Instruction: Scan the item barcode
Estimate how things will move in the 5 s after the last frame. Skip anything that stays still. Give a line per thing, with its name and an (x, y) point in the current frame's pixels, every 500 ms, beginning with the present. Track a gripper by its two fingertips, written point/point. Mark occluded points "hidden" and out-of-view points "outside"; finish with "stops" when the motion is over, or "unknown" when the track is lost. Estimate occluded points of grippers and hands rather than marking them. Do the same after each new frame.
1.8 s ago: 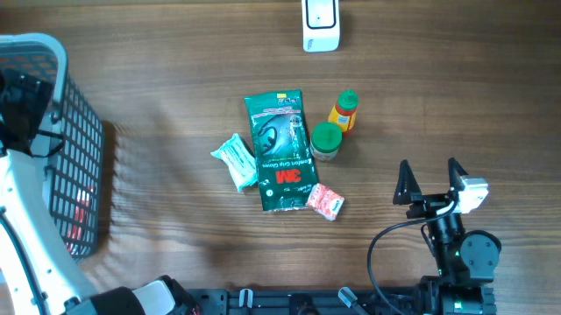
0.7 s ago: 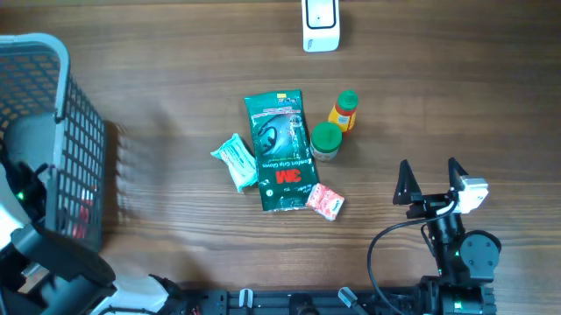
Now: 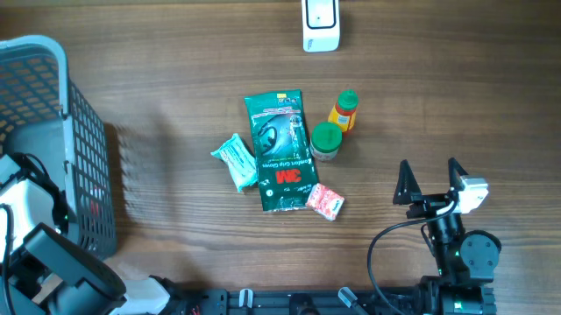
red stick sachet: (92, 207) (89, 204) (87, 201) (89, 203) (86, 198) (44, 153) (105, 118) (237, 105) (288, 134) (286, 159) (288, 165)
robot's left gripper: (97, 240)/(64, 216) (79, 231)/(52, 200) (83, 232)/(68, 217) (78, 230)/(78, 229) (76, 221)/(76, 221) (20, 171)/(19, 171) (63, 73)/(63, 73) (247, 98)/(247, 98) (292, 124)/(292, 124) (280, 148)/(281, 148) (267, 156)/(307, 145)

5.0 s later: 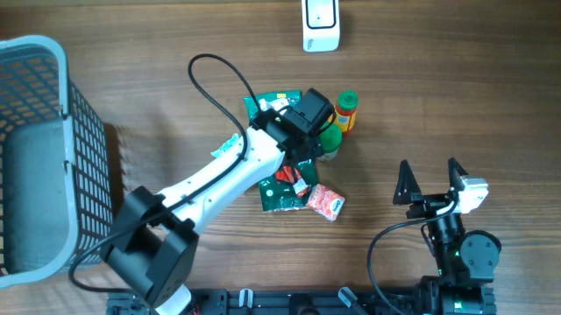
small pink packet: (325, 201) (325, 201) (325, 201) (325, 201) (325, 201) (325, 201) (325, 201) (325, 201) (327, 201) (320, 200) (322, 164)
robot's left gripper: (267, 156)/(307, 145) (249, 121)/(297, 108) (178, 113)/(231, 96) (120, 175)/(179, 166) (103, 198)/(165, 182) (108, 200)/(169, 184) stops
robot's right gripper: (404, 162)/(448, 159) (404, 162)/(448, 159) (404, 162)/(448, 159) (404, 162)/(448, 159) (405, 161)/(446, 160) (373, 183)/(385, 178) (373, 166)/(394, 179) (345, 200)/(365, 212) (332, 199)/(347, 212) (338, 213)/(339, 213) (326, 211)/(327, 212)

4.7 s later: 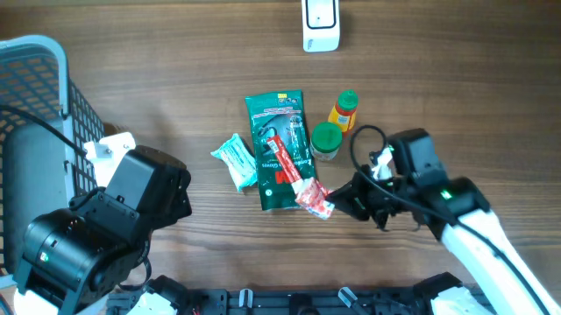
small pink packet: (316, 199) (327, 141) (338, 83) (344, 47) (347, 24) (365, 1) hidden hidden hidden hidden hidden
robot's right gripper: (329, 200)/(329, 201) (327, 204)/(327, 205) (351, 97)/(352, 97) (364, 3)/(365, 3) (331, 4)/(332, 4) outside outside outside (526, 45)/(546, 88) (329, 60)/(372, 63) (326, 92)/(361, 93)

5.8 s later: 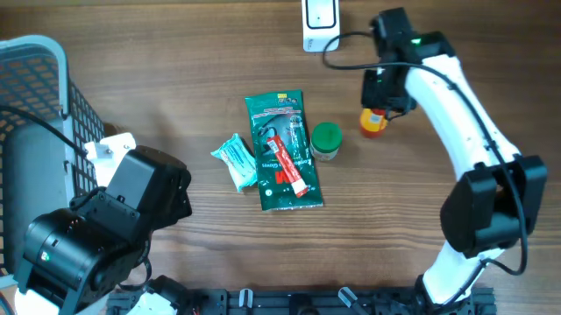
red sauce bottle with yellow label and green cap: (375, 116) (383, 115) (381, 116) (381, 116) (379, 115) (377, 121) (377, 132) (364, 126) (351, 121) (339, 108) (330, 67)
robot's right gripper: (371, 103)/(389, 105) (368, 92)/(404, 116) (416, 54)/(457, 85) (407, 87)/(426, 123) (370, 100)/(385, 136) (356, 116)/(364, 135) (356, 119)/(362, 139) (318, 137)/(329, 155) (314, 104)/(317, 134) (313, 96)/(318, 121) (358, 26)/(370, 43)

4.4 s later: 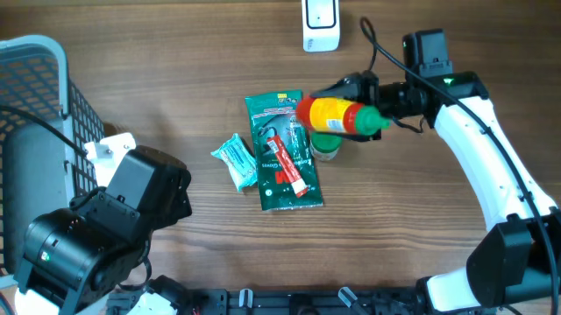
red sauce bottle with yellow label and green cap: (341, 116) (332, 75) (323, 34) (341, 25) (427, 64) (557, 134) (556, 151) hidden (556, 151) stops
small jar with green lid: (325, 141) (325, 141) (325, 141) (325, 141) (325, 141) (325, 141) (325, 141) (325, 141) (325, 141) (340, 144) (354, 142)
robot's right gripper: (314, 99)/(317, 127) (348, 40)/(359, 58) (345, 3)/(356, 18) outside (483, 26)/(494, 46) outside outside (373, 72)/(405, 102) (306, 123)/(340, 146) (331, 147)/(361, 144) (344, 115)/(384, 137)

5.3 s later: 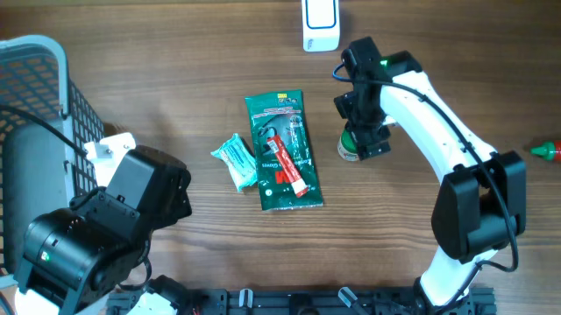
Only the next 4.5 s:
small jar with green lid: (353, 142) (348, 136) (346, 138) (346, 138) (347, 144) (348, 151) (341, 190) (340, 115) (334, 37) (327, 13)
robot's right gripper: (346, 120)/(363, 157) (337, 127)/(360, 143) (325, 119)/(365, 131) (332, 134)/(361, 147) (334, 137)/(357, 147) (331, 149)/(356, 161) (322, 186)/(348, 195) (314, 132)/(339, 136) (320, 39)/(348, 37) (317, 15)/(343, 12)

